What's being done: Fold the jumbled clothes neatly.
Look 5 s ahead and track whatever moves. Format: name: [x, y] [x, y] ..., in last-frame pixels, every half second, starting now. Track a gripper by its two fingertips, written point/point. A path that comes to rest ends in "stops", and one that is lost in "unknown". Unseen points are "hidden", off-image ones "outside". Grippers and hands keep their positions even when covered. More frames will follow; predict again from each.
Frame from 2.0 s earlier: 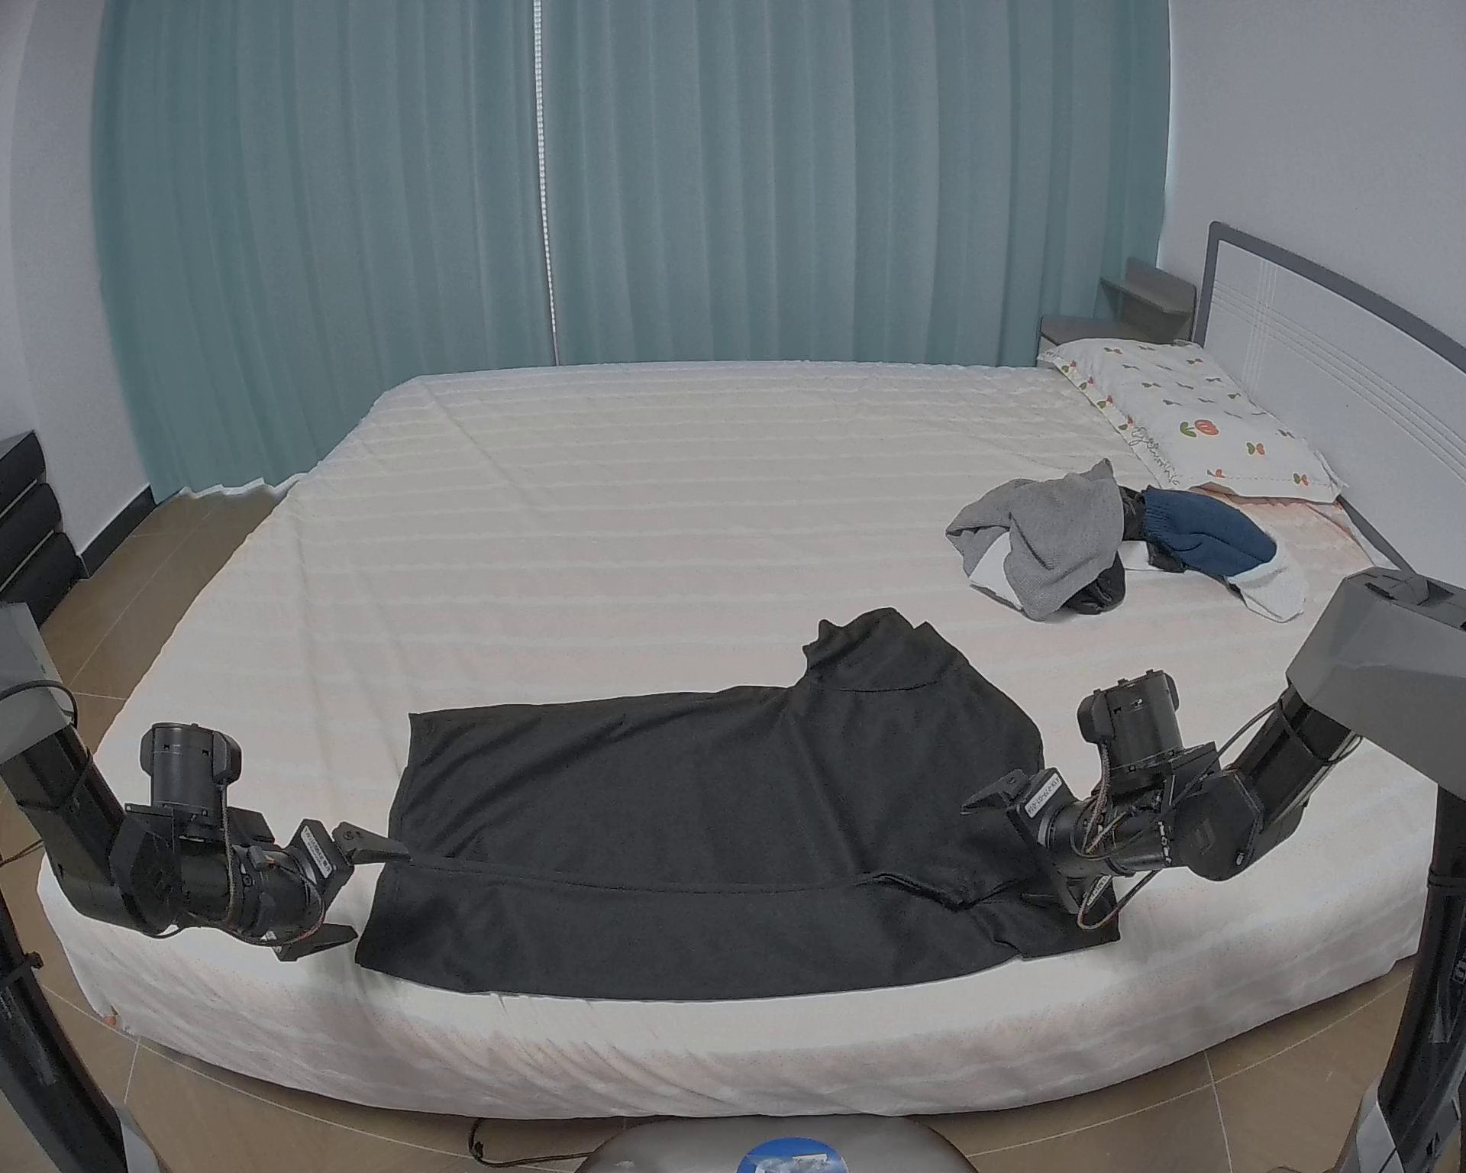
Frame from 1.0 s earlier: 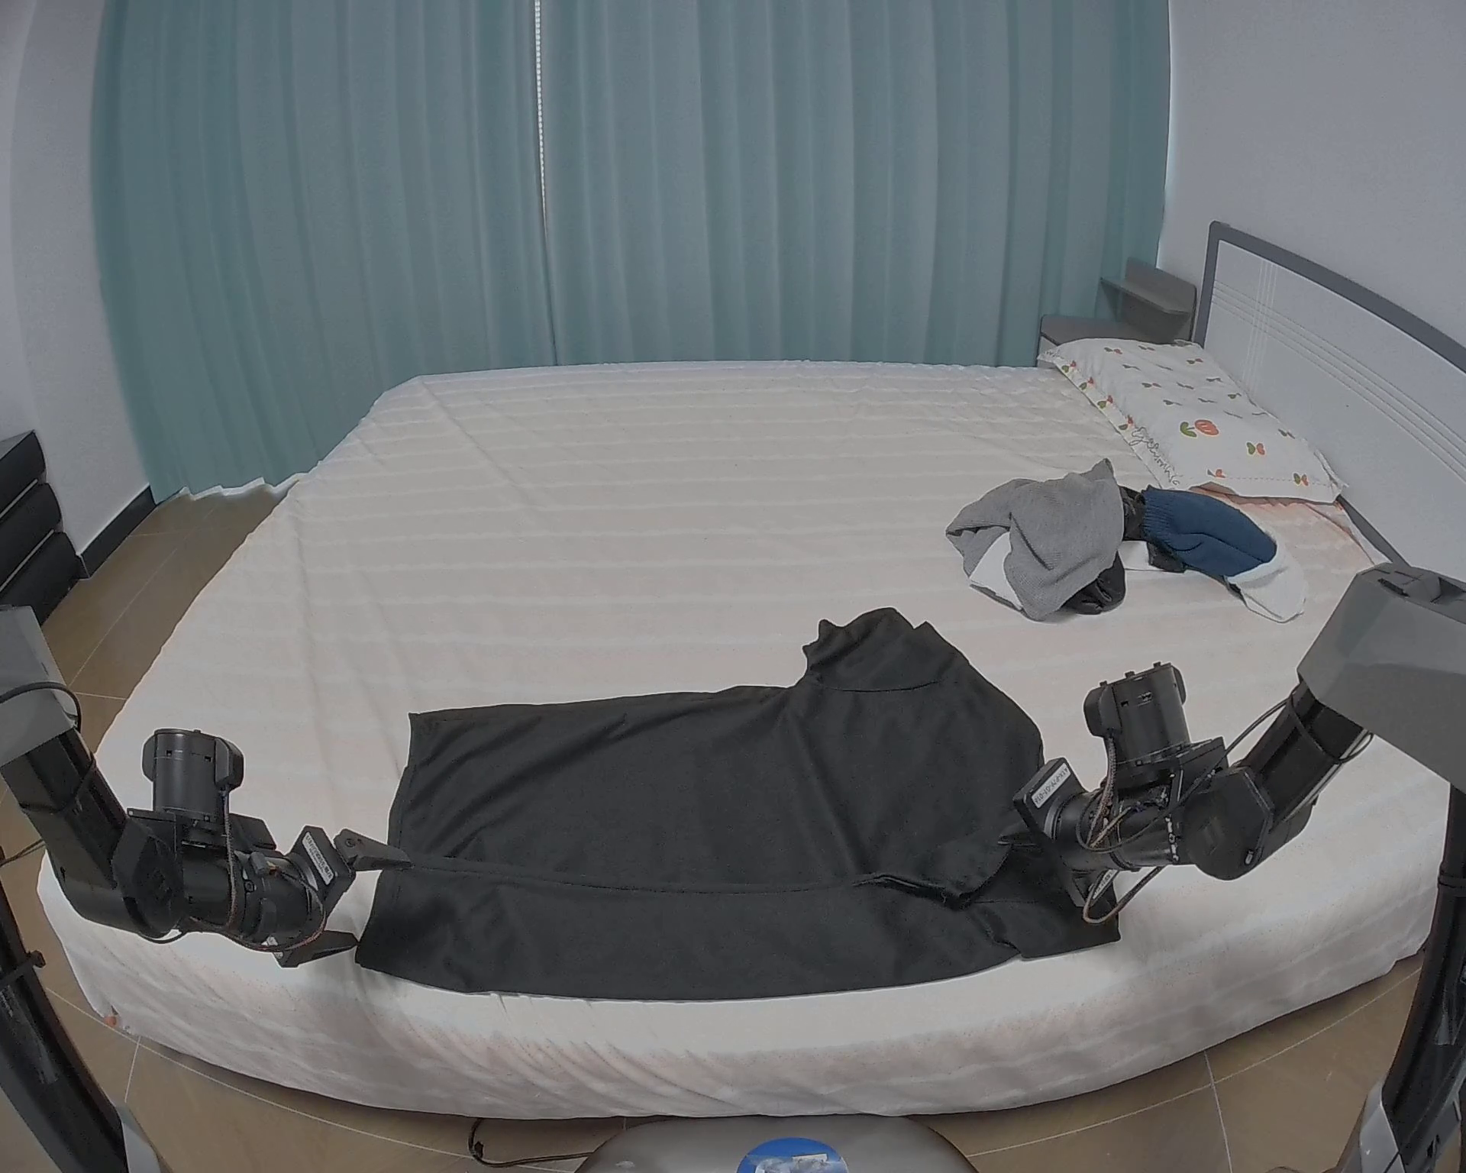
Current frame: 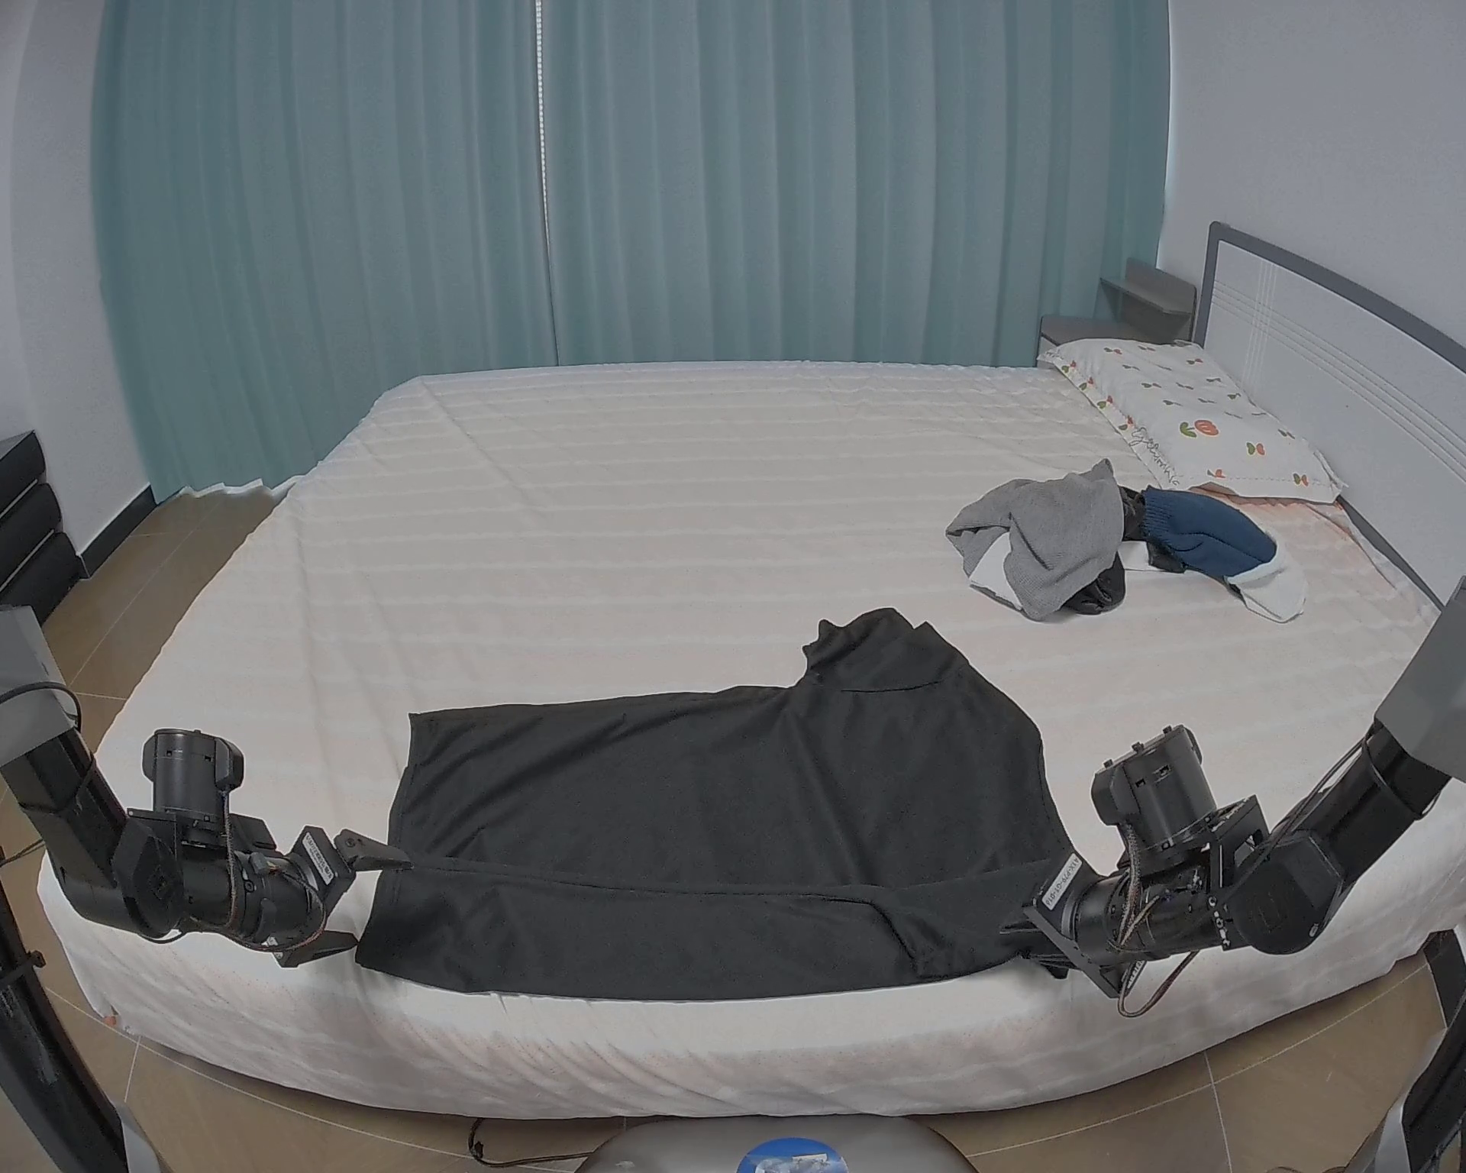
robot's right gripper: [1004, 910]/[1044, 950] [1027, 852]/[1099, 924] [1024, 802]/[1091, 862] [1019, 809]/[1082, 868] [1029, 796]/[1089, 859] [1023, 809]/[1078, 867] [1022, 828]/[1076, 883] [1053, 848]/[1056, 850] [1065, 827]/[1068, 830] [1057, 819]/[1065, 829] [1052, 782]/[1093, 851]

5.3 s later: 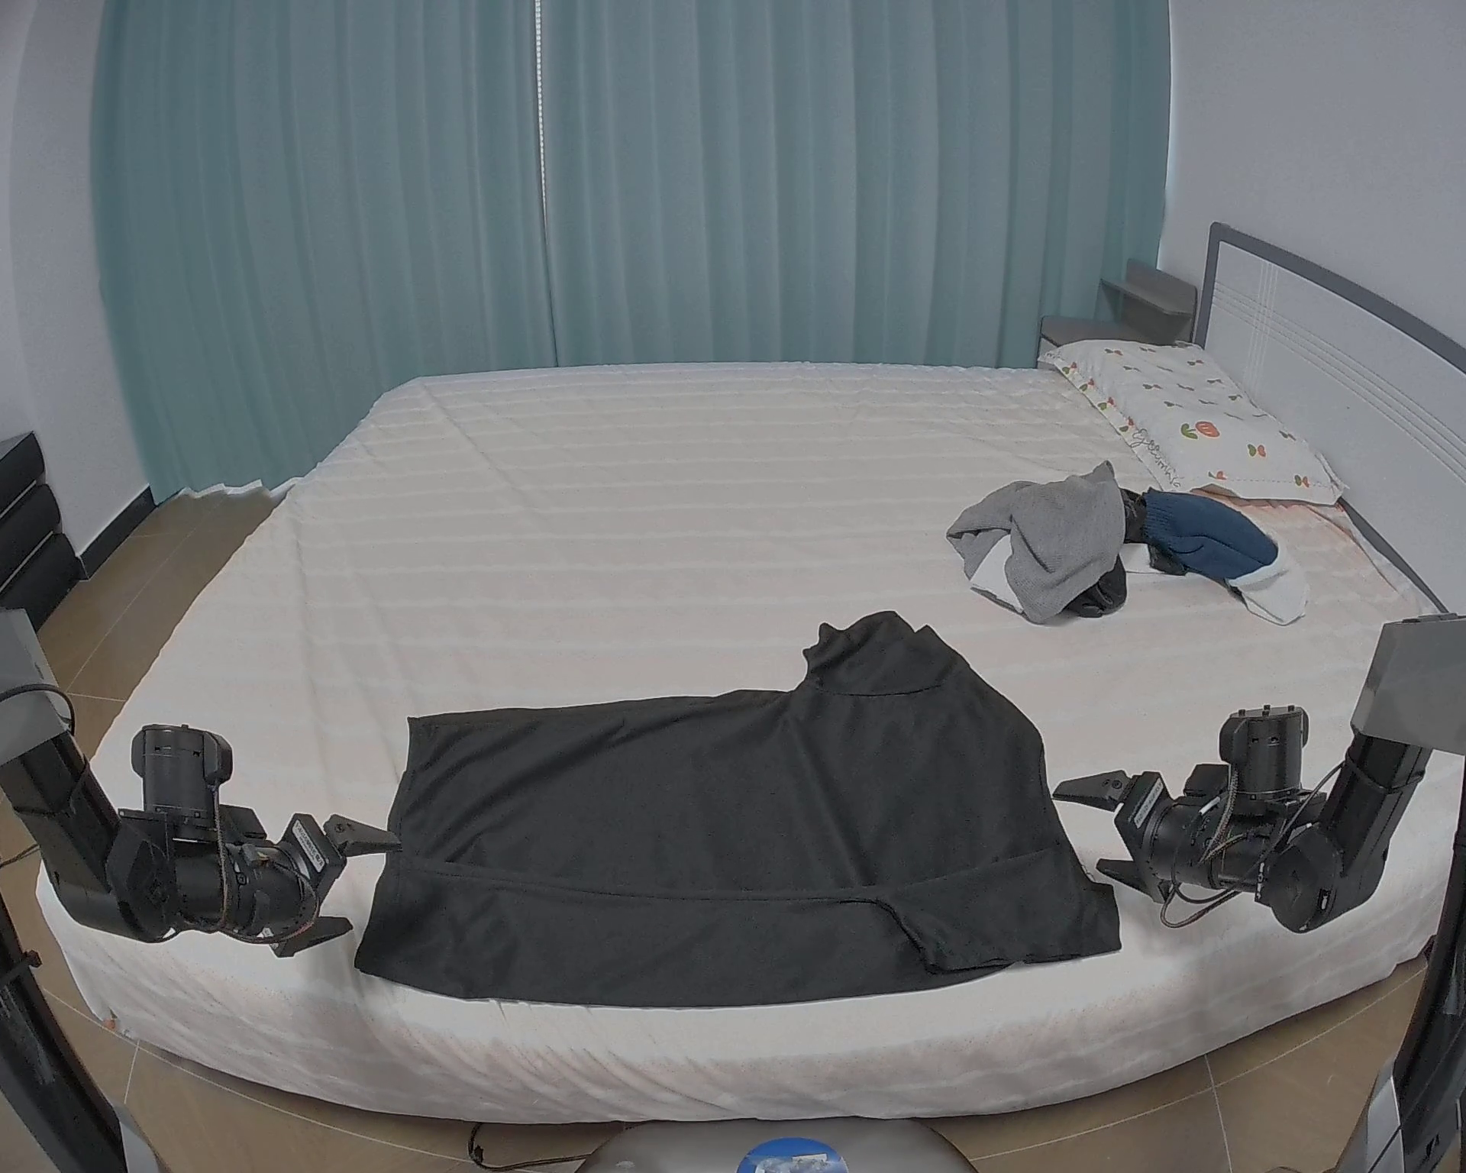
black T-shirt: [744, 836] [744, 871] stops
robot's left gripper: [348, 922]/[396, 846] [349, 873]/[399, 799] [366, 891]/[438, 849] [378, 914]/[445, 880] [392, 896]/[397, 893] [380, 902]/[385, 899] [377, 904]/[388, 897] [343, 840]/[410, 789] [378, 770]/[439, 716] [396, 779]/[451, 731] [396, 726]/[400, 723]
robot's right gripper: [1062, 782]/[1103, 853] [1062, 787]/[1103, 858] [1057, 792]/[1099, 863] [1052, 794]/[1094, 865] [1052, 796]/[1095, 866] [1050, 794]/[1097, 859] [1031, 804]/[1083, 854] [1030, 784]/[1072, 850] stops

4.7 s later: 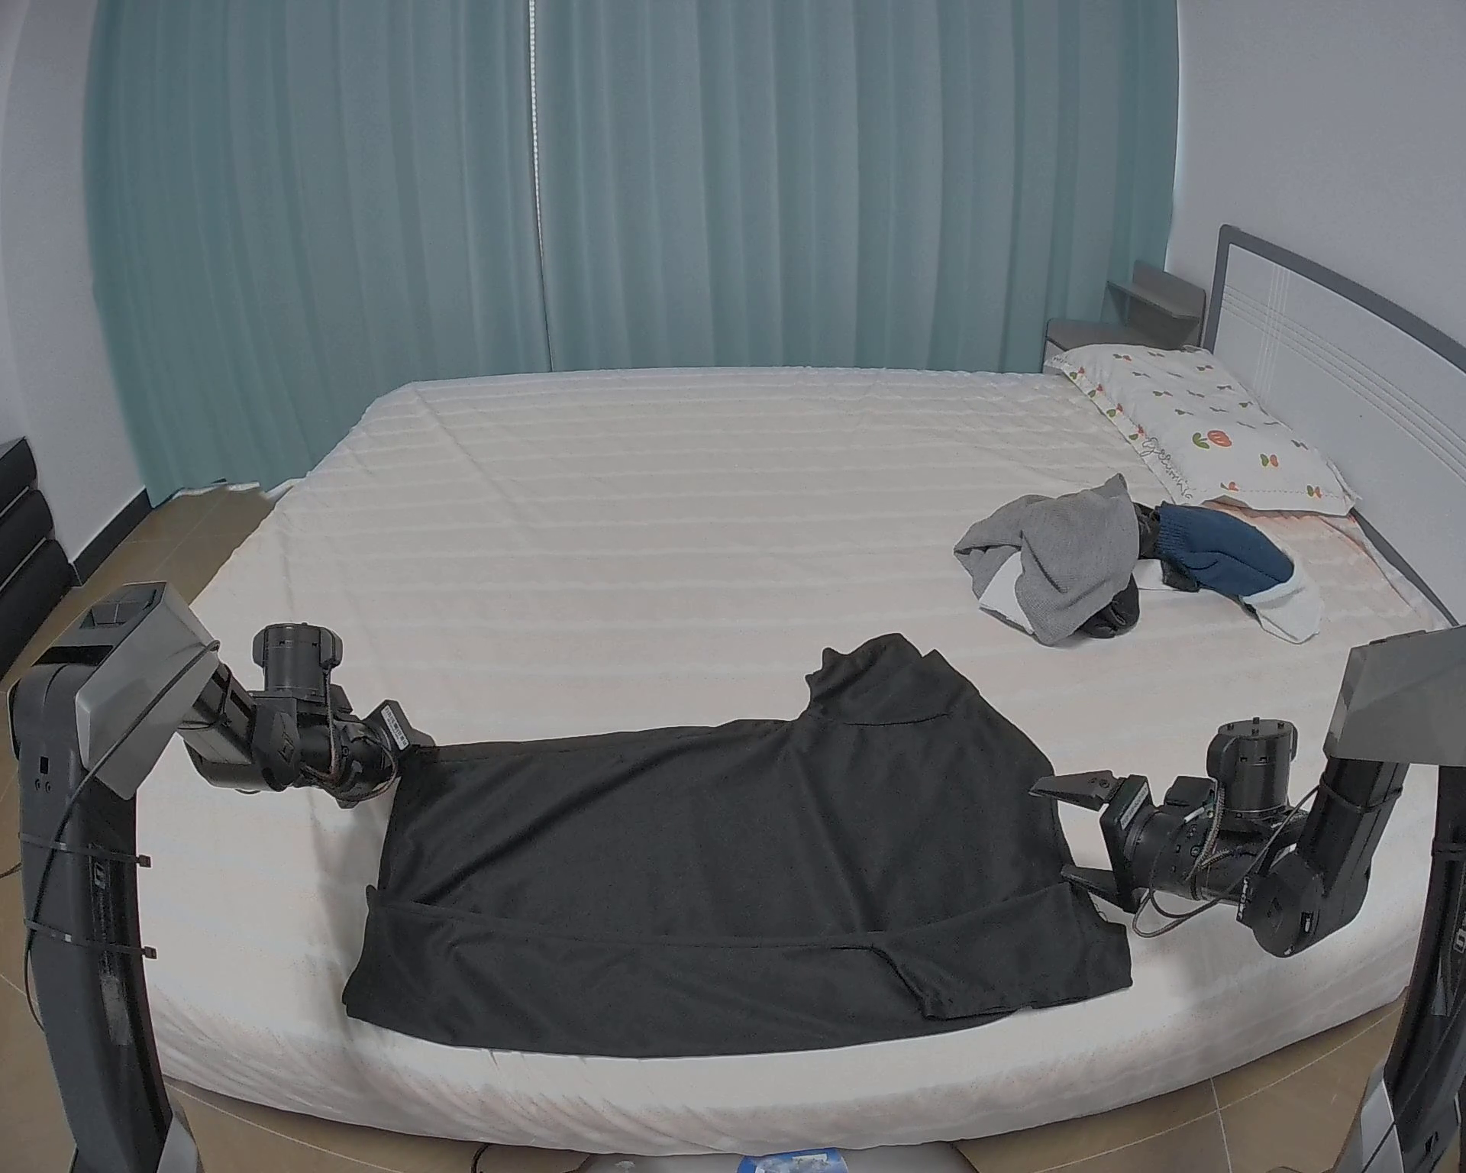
robot's left gripper: [410, 764]/[425, 751] [397, 712]/[401, 708] [379, 740]/[420, 694] [360, 785]/[409, 717] [362, 828]/[427, 799] [383, 856]/[446, 853] [407, 869]/[423, 868] [389, 860]/[394, 860] [386, 875]/[409, 874] [358, 867]/[419, 858] [373, 866]/[437, 855]

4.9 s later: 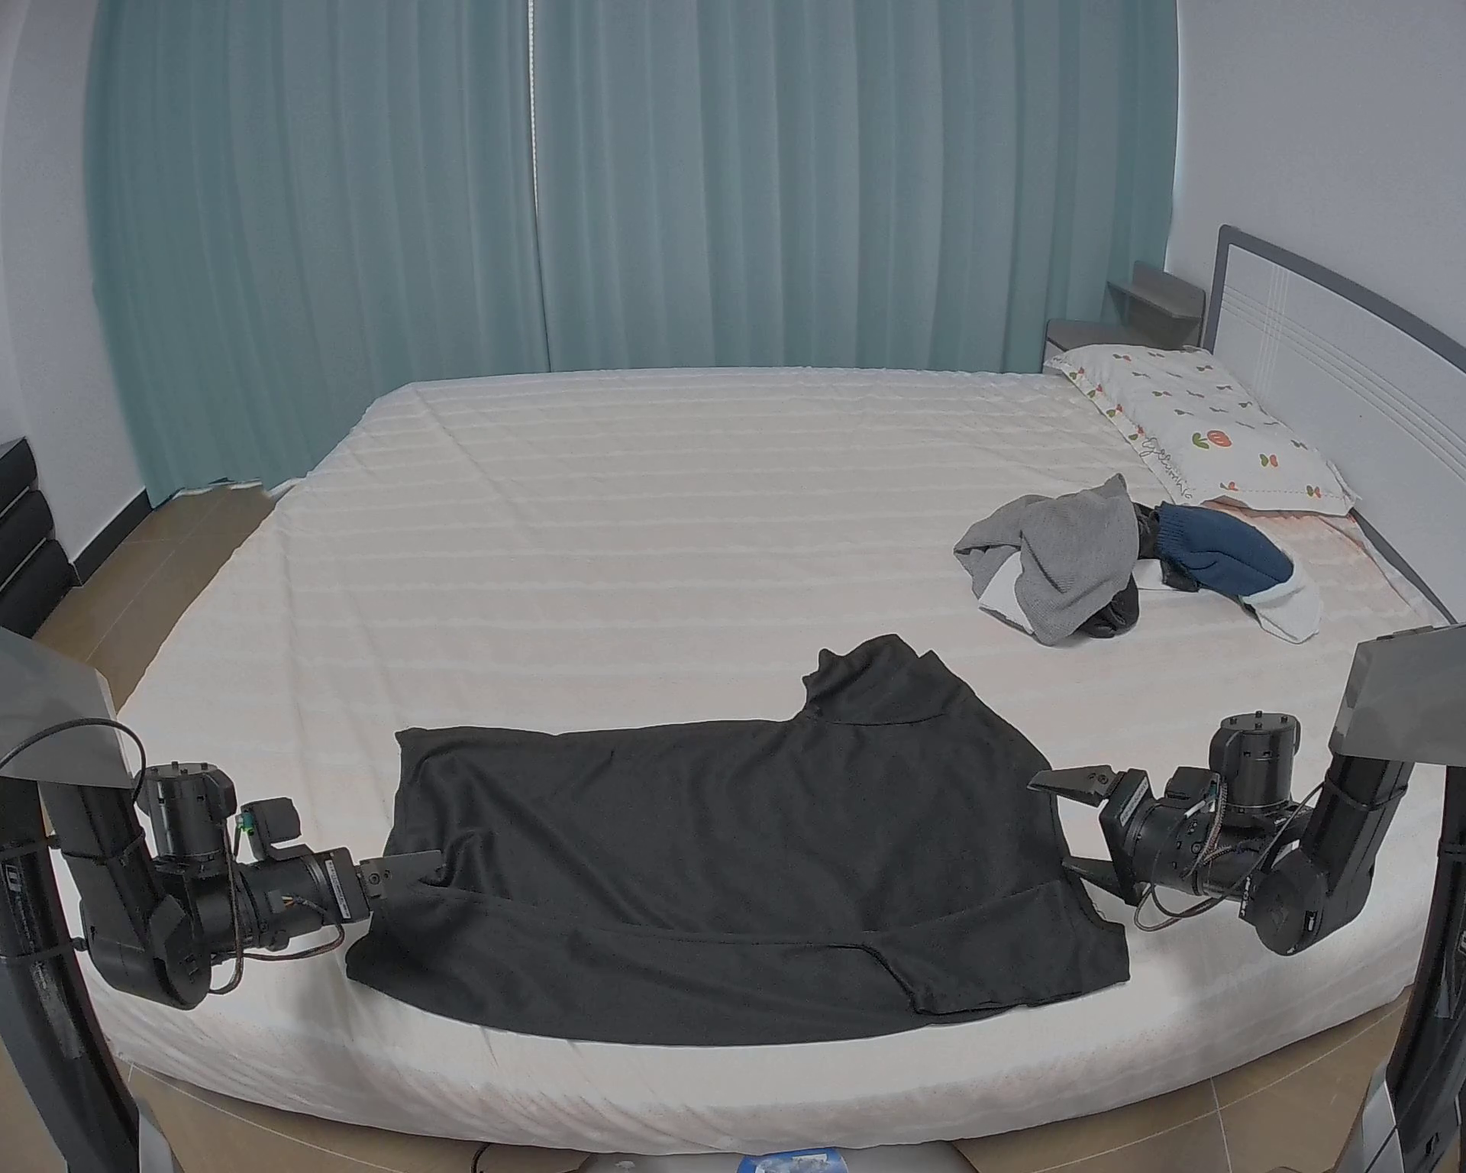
robot's left gripper: [376, 868]/[439, 857] [371, 870]/[436, 859] [390, 870]/[394, 870] [364, 872]/[368, 871] [352, 869]/[357, 868] [353, 871]/[357, 869] [353, 877]/[357, 876] [345, 888]/[350, 887] [335, 900]/[340, 899] [323, 918]/[328, 917] [308, 960]/[313, 960]
robot's right gripper: [1039, 773]/[1069, 850] [1039, 773]/[1069, 850] [1040, 772]/[1070, 849] [1048, 772]/[1090, 837] [1017, 804]/[1073, 844] [999, 840]/[1049, 872] [1043, 873]/[1046, 874] [1084, 854]/[1087, 856] [1122, 873]/[1124, 874] [1142, 892]/[1145, 894] [1164, 931]/[1167, 932]

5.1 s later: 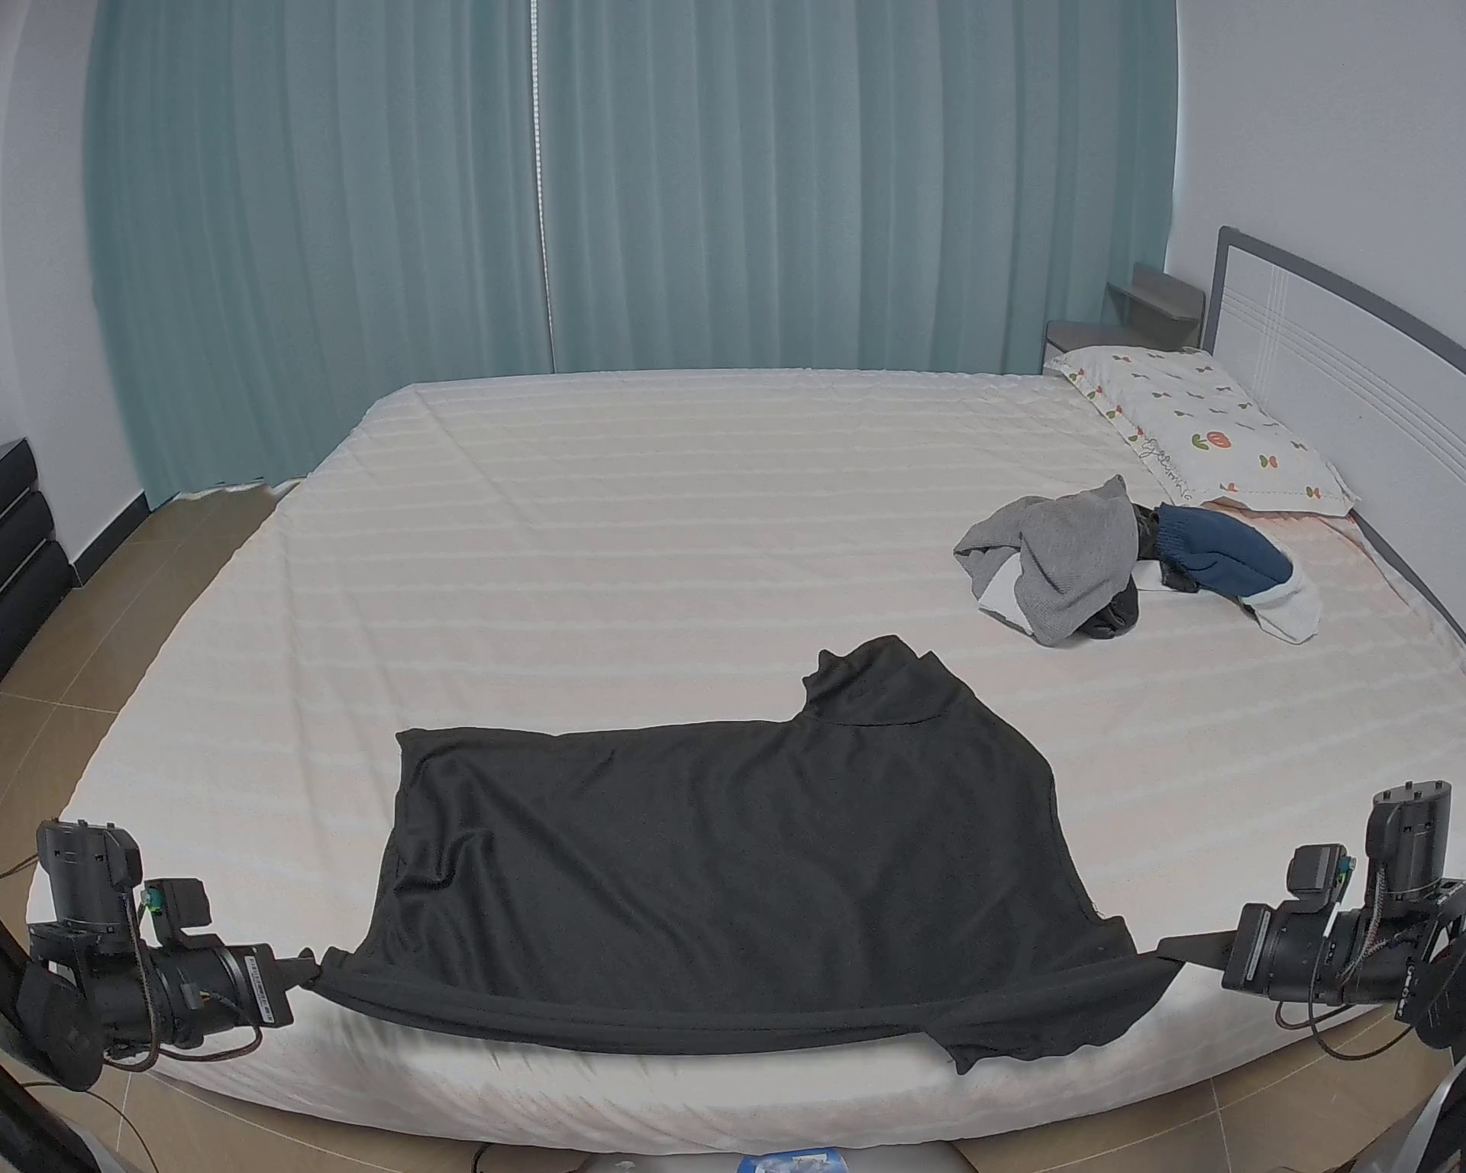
black T-shirt: [744, 880] [744, 900] [742, 888] [739, 876] [740, 868] [740, 866] [740, 866] [740, 866] [752, 867] [772, 873] [772, 891]
robot's left gripper: [308, 974]/[313, 974] [310, 1028]/[316, 1029] [312, 1017]/[317, 1018] [324, 934]/[329, 933] [374, 905]/[379, 904] [379, 899]/[384, 897] [364, 907]/[392, 898] [340, 914]/[414, 867] [330, 904]/[395, 846] [333, 894]/[396, 832] [351, 818]/[409, 751]
robot's right gripper: [1168, 938]/[1171, 939] [1185, 966]/[1188, 967] [1170, 944]/[1174, 945] [1134, 862]/[1138, 864] [1097, 852]/[1100, 854] [1078, 836]/[1082, 838] [1072, 840]/[1079, 844] [1055, 776]/[1100, 849] [1069, 754]/[1103, 840] stops

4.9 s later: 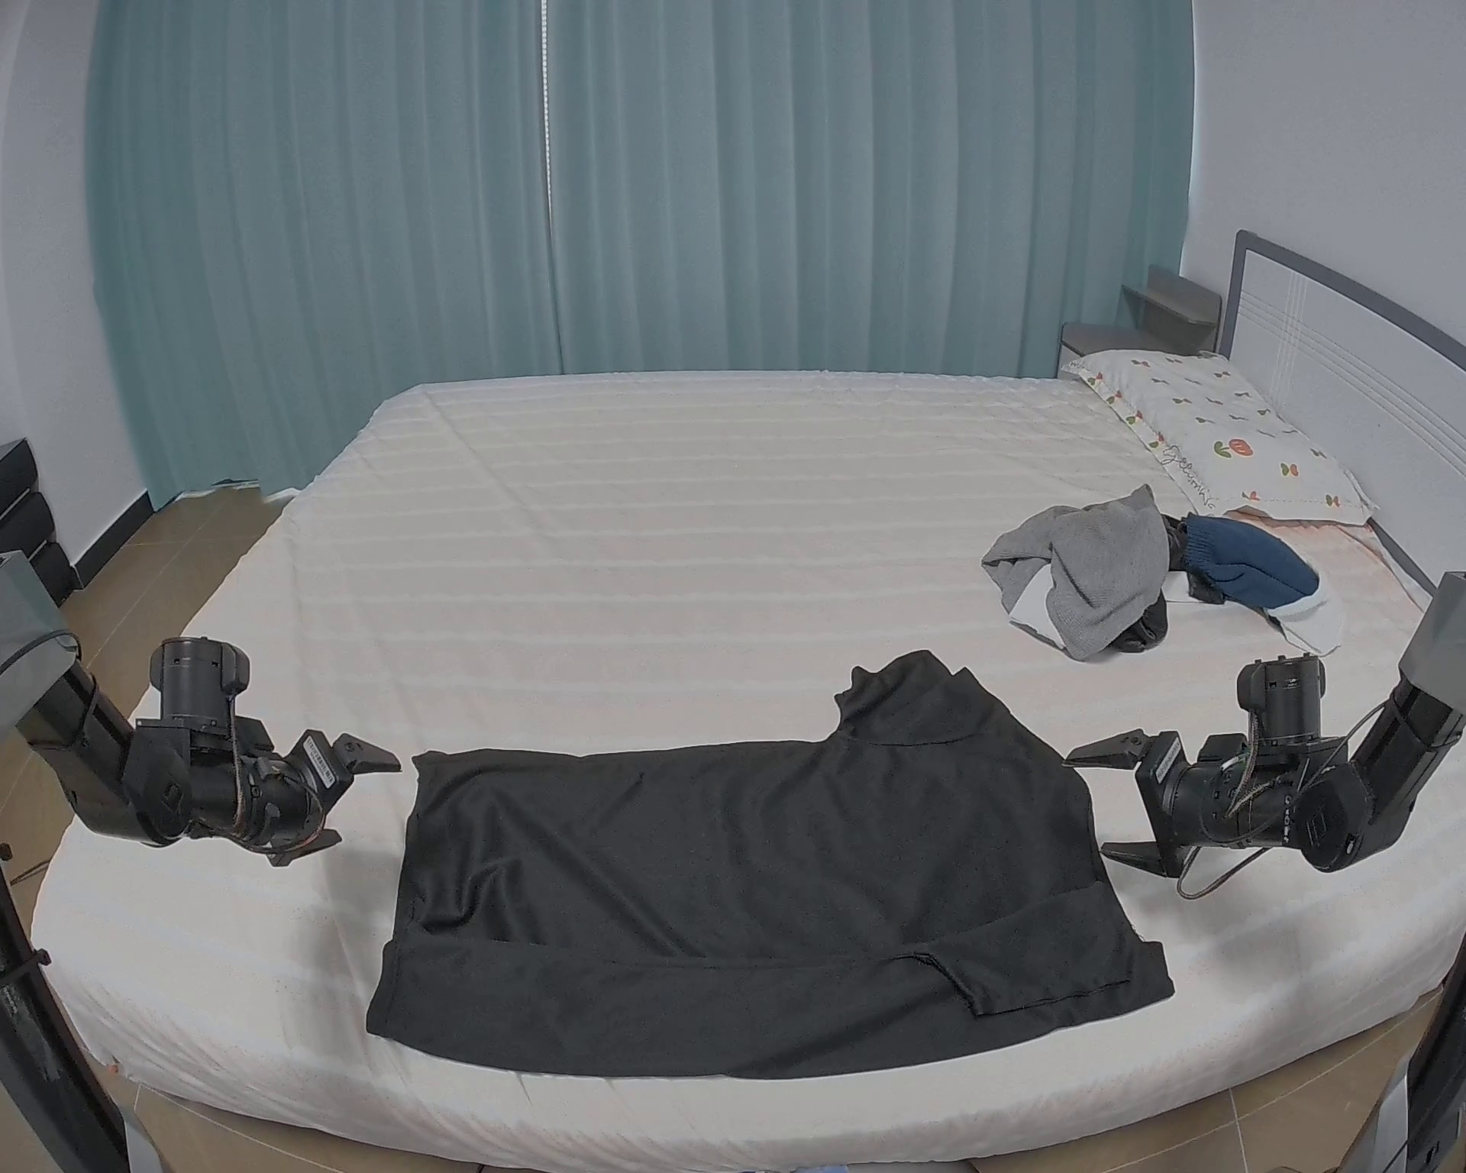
black T-shirt: [772, 891] [772, 891] [772, 890] [768, 883] [765, 880] [766, 882] [767, 884] [767, 884] [767, 880] [765, 869] [763, 859]
robot's left gripper: [342, 830]/[400, 761] [393, 770]/[450, 708] [409, 777]/[464, 722] [417, 721]/[420, 717] [413, 714]/[416, 709] [422, 729]/[425, 725] [425, 738]/[428, 734] [426, 741]/[430, 737] [424, 733]/[427, 729] [404, 713]/[407, 709] [394, 706]/[398, 702]
robot's right gripper: [1073, 752]/[1107, 837] [1071, 756]/[1105, 842] [1071, 752]/[1105, 838] [1062, 731]/[1095, 814] [1026, 652]/[1072, 726] [981, 641]/[1040, 688] [948, 647]/[1006, 689] [989, 678]/[993, 681] [1003, 667]/[1006, 669] [1039, 636]/[1042, 639] [1061, 630]/[1064, 633]

